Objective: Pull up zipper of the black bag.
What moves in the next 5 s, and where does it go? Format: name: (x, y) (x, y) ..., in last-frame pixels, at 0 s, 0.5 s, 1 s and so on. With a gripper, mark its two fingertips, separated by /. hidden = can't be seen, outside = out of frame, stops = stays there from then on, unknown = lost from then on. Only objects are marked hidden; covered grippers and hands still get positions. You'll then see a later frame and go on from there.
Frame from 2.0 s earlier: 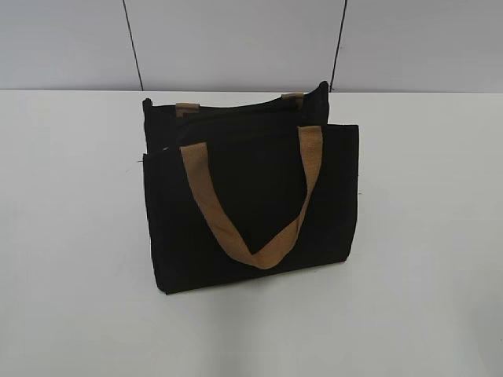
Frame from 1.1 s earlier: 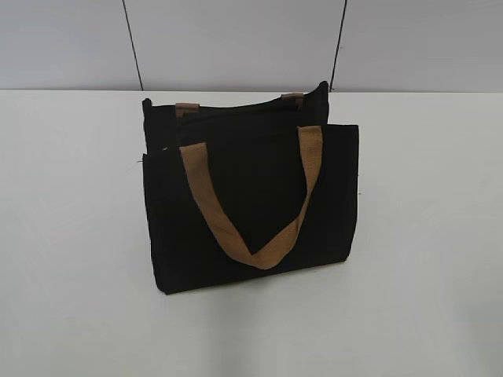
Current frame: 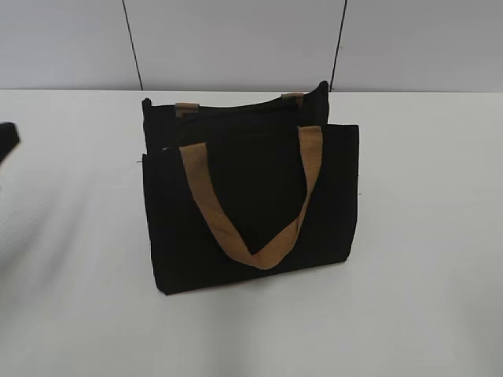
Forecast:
robot's left gripper: outside/(16, 135) (132, 194)/(144, 211) (163, 198)/(171, 215) (175, 197)/(175, 198) (143, 125)/(143, 126) (128, 88)/(129, 88) (128, 100)/(129, 101) (120, 108)/(120, 108) (104, 90)/(105, 90) (106, 77)/(106, 77) (102, 75)/(103, 76)
robot's right gripper: outside outside outside outside outside outside (464, 116)/outside (229, 120)/(273, 115) (121, 132)/(159, 128) (147, 138)/(172, 136) (164, 132)/(164, 132)

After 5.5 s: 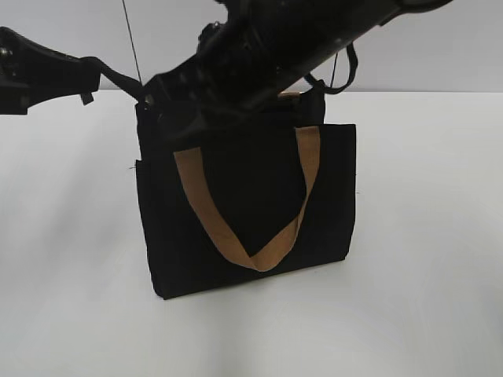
robot's left gripper: (95, 76)/(95, 76) (93, 102)/(93, 102) (74, 107)/(74, 107) (77, 116)/(78, 116) (78, 116)/(78, 116) (53, 114)/(76, 116) (20, 133)/(52, 134) (100, 162)/(130, 170) (60, 129)/(96, 146) outside/(10, 263) outside
robot's right gripper: (166, 132)/(166, 132) (188, 145)/(188, 145) (179, 131)/(179, 131) (245, 134)/(245, 134) (330, 126)/(330, 126) (338, 130)/(359, 110) (362, 80)/(400, 48) (419, 147)/(461, 109) outside outside outside

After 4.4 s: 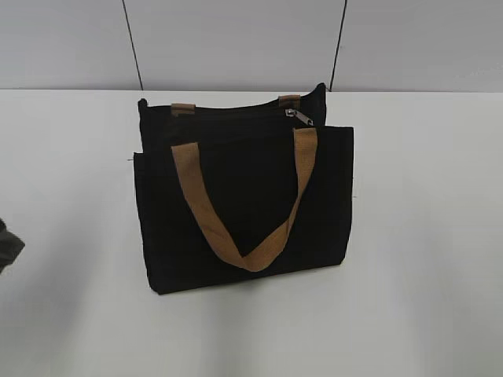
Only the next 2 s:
robot's left gripper: outside/(15, 254) outside stops

